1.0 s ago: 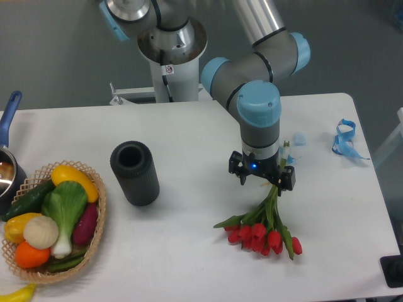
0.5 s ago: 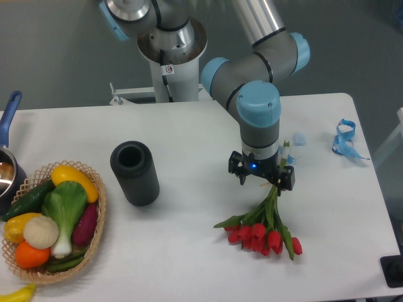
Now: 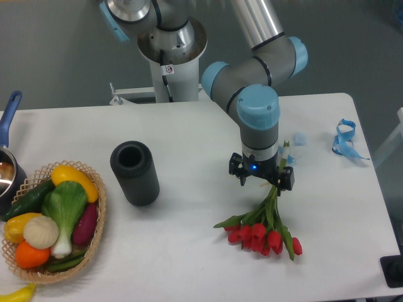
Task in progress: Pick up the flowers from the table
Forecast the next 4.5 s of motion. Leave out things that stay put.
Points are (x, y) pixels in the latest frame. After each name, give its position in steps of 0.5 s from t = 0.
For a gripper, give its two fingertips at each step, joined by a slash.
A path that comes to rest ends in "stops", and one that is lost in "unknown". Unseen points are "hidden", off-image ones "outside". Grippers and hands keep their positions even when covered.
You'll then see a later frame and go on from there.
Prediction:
bouquet of red tulips: (266, 215) (266, 215) (266, 215) (266, 215) (266, 215) (265, 215) (263, 215) (268, 211) (278, 203) (284, 201)
gripper: (277, 192)/(244, 183) (280, 192)/(247, 183) (278, 193)/(246, 184) (280, 193)/(247, 184) (279, 197)/(247, 188) (282, 207)/(250, 197) (269, 206)/(259, 202) (271, 201)/(271, 201) (282, 188)/(282, 188) (287, 185)/(287, 185)

